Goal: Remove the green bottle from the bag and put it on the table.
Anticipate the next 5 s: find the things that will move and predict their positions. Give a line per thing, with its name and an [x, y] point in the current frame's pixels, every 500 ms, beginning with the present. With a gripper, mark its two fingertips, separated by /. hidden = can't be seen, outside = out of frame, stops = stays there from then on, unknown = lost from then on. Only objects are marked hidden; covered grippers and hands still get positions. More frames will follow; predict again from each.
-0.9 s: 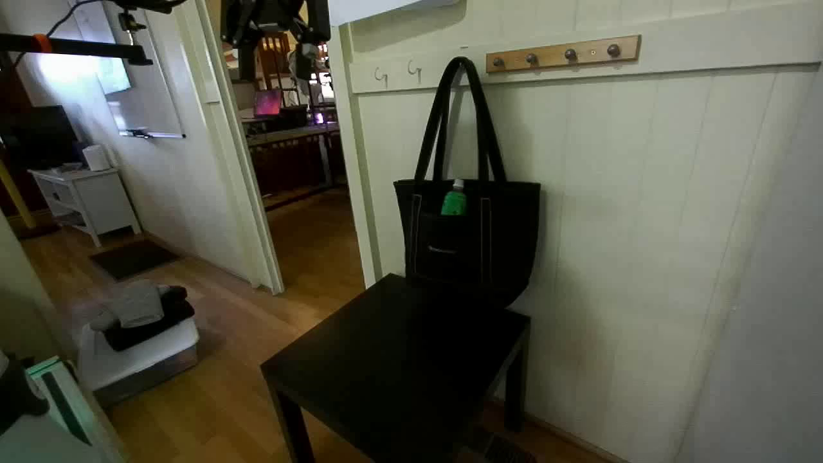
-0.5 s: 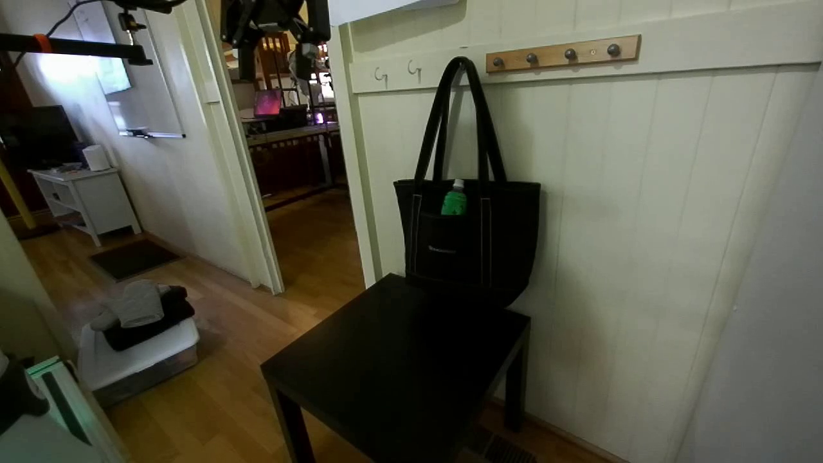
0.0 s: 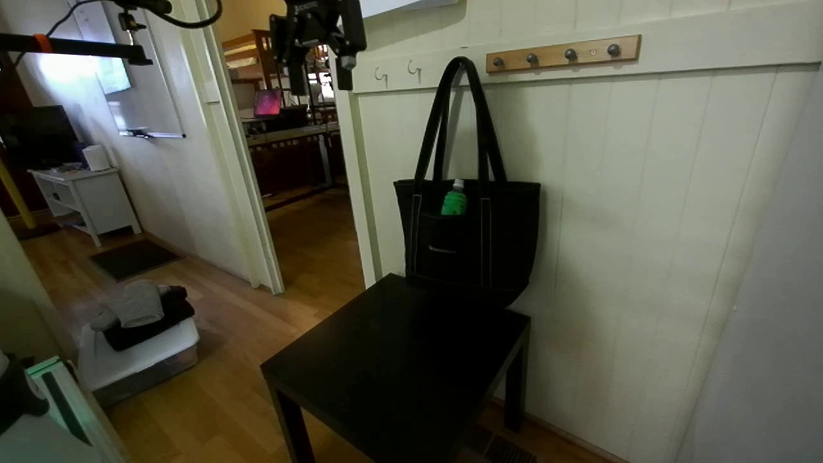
gripper: [345, 89]/[302, 96] [397, 115]/[357, 117] [423, 132]/[387, 131] [425, 136]/[390, 134] [447, 149]/[412, 147] [455, 166]/[422, 165] [460, 175]/[428, 174] [463, 179]/[433, 178] [466, 180]/[436, 180] [468, 183]/[439, 182] [463, 192]/[443, 191]

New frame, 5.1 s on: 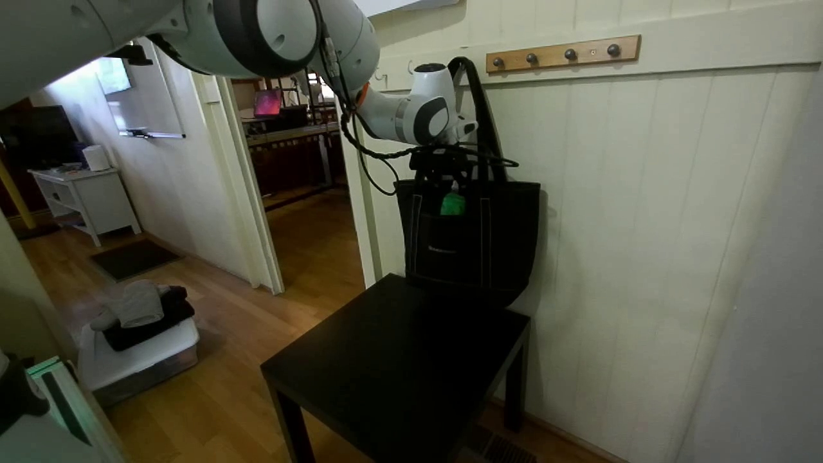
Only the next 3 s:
green bottle: [451, 211] [451, 211] [450, 212] [449, 212] [454, 206] [452, 200] [450, 194]

